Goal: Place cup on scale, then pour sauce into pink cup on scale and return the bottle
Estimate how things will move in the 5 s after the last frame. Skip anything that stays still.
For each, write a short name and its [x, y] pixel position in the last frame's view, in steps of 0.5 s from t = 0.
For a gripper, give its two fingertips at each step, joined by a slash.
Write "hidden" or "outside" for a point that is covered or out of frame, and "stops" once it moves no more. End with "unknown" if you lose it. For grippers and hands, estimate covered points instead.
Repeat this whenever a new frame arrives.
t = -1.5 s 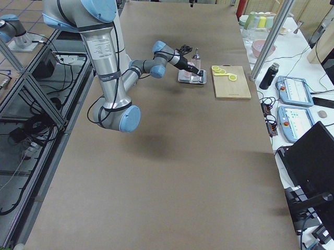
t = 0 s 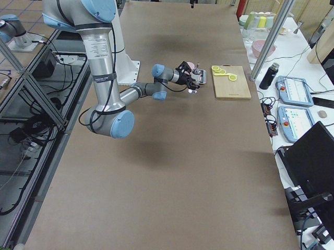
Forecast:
clear glass sauce bottle: [195, 80] [194, 83] [193, 87] [192, 90] [192, 93] [191, 95] stops
robot's right gripper: [195, 82]/[199, 87] [195, 81]/[198, 88] [194, 88]/[197, 95] [194, 93]/[197, 99] [193, 94]/[197, 100] [193, 94]/[196, 101] [192, 95]/[196, 102] [193, 96]/[196, 102] [192, 94]/[196, 103] [191, 94]/[196, 103] [189, 95]/[194, 105]

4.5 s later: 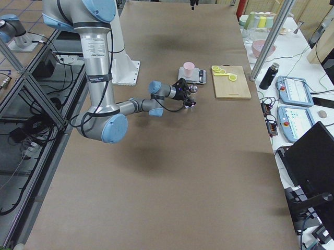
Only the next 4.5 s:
robot's left gripper: [195, 8]/[192, 12] [195, 8]/[192, 12] [195, 8]/[191, 12] [195, 8]/[191, 12] [195, 8]/[191, 12] [195, 8]/[191, 12] [195, 5]/[191, 9] [193, 1]/[191, 5] outside/[190, 3] outside/[190, 0]
robot's right gripper: [191, 94]/[196, 103] [190, 95]/[194, 105] [183, 95]/[188, 105] [178, 103]/[182, 113] [186, 112]/[190, 124] [203, 128]/[208, 142] [209, 144]/[213, 159] [203, 159]/[206, 176] [195, 166]/[199, 183] [195, 165]/[199, 182]

